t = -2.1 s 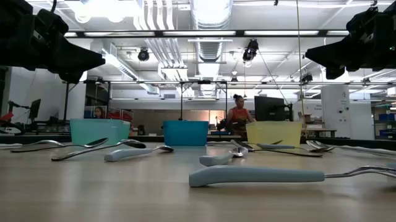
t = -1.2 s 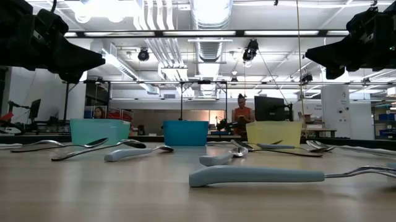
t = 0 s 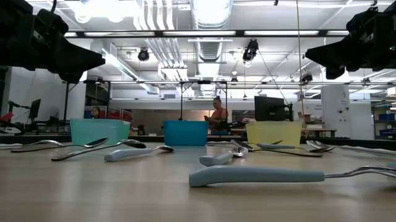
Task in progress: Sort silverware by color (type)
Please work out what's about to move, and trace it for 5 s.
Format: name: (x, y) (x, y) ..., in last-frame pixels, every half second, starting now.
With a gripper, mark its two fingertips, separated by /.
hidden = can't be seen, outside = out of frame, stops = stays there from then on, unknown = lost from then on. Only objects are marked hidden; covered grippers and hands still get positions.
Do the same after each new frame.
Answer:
robot's left gripper: (104, 63)/(102, 60) (104, 63)/(102, 60) outside (111, 1)/outside (133, 20)/(133, 17) (135, 9)/(135, 8) (127, 13)/(126, 12) stops
robot's right gripper: (305, 67)/(303, 68) (303, 48)/(302, 50) (293, 62)/(293, 65) (298, 67)/(300, 70) (270, 61)/(272, 65) (251, 82)/(254, 85) (246, 119)/(249, 120) (258, 133)/(262, 134) (258, 141)/(265, 140) (261, 149)/(266, 149) (262, 166)/(264, 165)

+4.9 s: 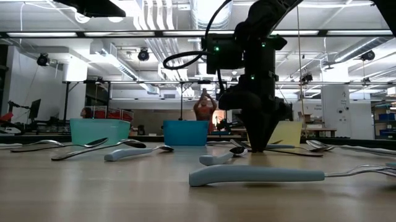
silver metal fork: (275, 150) (276, 150) (245, 108) (242, 88) (256, 89) (266, 99) hidden hidden hidden hidden hidden
robot's right gripper: (259, 160)/(262, 159) (260, 156)/(260, 156) (232, 108)/(232, 108) (231, 84)/(232, 84) (251, 90)/(251, 90) (269, 110)/(269, 110) (266, 124)/(266, 124) (268, 126)/(268, 126) (267, 129)/(267, 129) (266, 133)/(266, 133) (264, 134)/(264, 134)

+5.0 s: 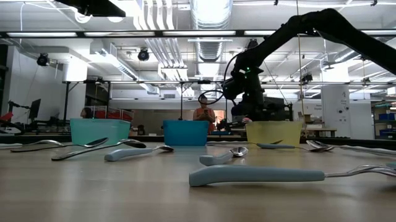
white-handled spoon: (27, 145) (27, 145) (27, 145) (27, 145) (27, 145) (27, 145) (27, 145) (27, 145) (28, 145) (30, 144) (47, 113)
robot's left gripper: (126, 15)/(126, 15) (126, 15)/(126, 15) (126, 15)/(126, 15) (126, 28)/(127, 26) (126, 56)/(128, 52) (62, 90)/(64, 89) (44, 113)/(46, 114) (33, 131)/(37, 134) (34, 142)/(38, 146) (35, 148)/(35, 148) (71, 111)/(71, 111)
robot's right gripper: (264, 134)/(264, 134) (264, 134)/(265, 134) (264, 124)/(267, 124) (241, 87)/(243, 87) (234, 48)/(235, 50) (246, 53)/(246, 55) (244, 53)/(244, 55) (245, 55)/(245, 57) stops

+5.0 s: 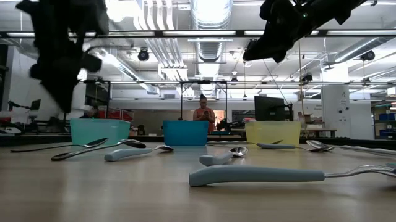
white-handled spoon: (47, 113) (131, 18) (164, 14) (182, 27) (202, 32) (203, 34) (207, 31) (221, 37) (221, 70) (207, 69) (205, 70)
robot's left gripper: (71, 111)/(71, 111) outside outside outside (211, 1)/(211, 1) (213, 3)/(213, 3) (214, 4)/(213, 2) (212, 20)/(208, 10) (182, 54)/(183, 47) (192, 52)/(195, 47) (202, 64)/(210, 59)
robot's right gripper: (244, 57)/(245, 58) (228, 40)/(228, 42) (213, 7)/(211, 10) outside outside outside outside outside (213, 38)/(213, 38) (207, 39)/(208, 39) (210, 41)/(210, 41)

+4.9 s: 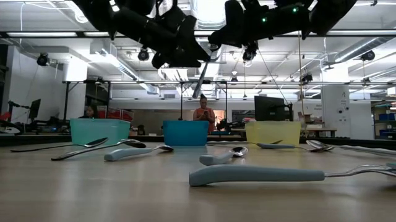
white-handled spoon: (205, 70) (204, 69) (204, 70) (204, 70) (200, 75) (182, 85) (184, 96) (184, 106) (183, 111) (183, 112) (184, 118)
robot's left gripper: (201, 64)/(208, 59) (208, 63)/(216, 60) (211, 63)/(212, 63) (211, 64)/(211, 64) (207, 71)/(207, 71) (180, 85)/(180, 85) (186, 92)/(186, 92) (190, 107)/(190, 107) (185, 111)/(185, 111) (185, 115)/(186, 115) (187, 120)/(187, 120)
robot's right gripper: (209, 40)/(209, 40) (211, 40)/(211, 40) (212, 41)/(212, 41) (212, 43)/(212, 43) (213, 41)/(219, 45) (231, 43)/(237, 47) (251, 53)/(255, 55) (259, 63)/(264, 64) stops

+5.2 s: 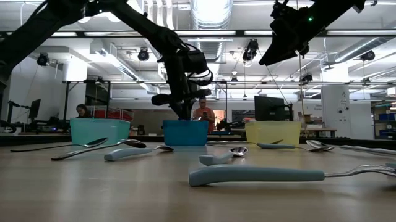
robot's left gripper: (186, 123)/(186, 123) (184, 127)/(185, 126) (184, 127)/(185, 126) (184, 127)/(185, 126) (184, 126)/(185, 126) (185, 125)/(187, 125) (193, 105)/(194, 105) (173, 88)/(174, 88) (155, 79)/(155, 79) (155, 74)/(156, 74) (156, 74)/(156, 74)
robot's right gripper: (260, 64)/(265, 65) (261, 64)/(265, 65) (260, 64)/(265, 65) (261, 64)/(265, 65) (261, 64)/(265, 65) (261, 65)/(265, 66) (261, 64)/(265, 66) (260, 63)/(264, 68) (257, 72)/(262, 77) (271, 105)/(276, 106) (293, 131)/(295, 130)

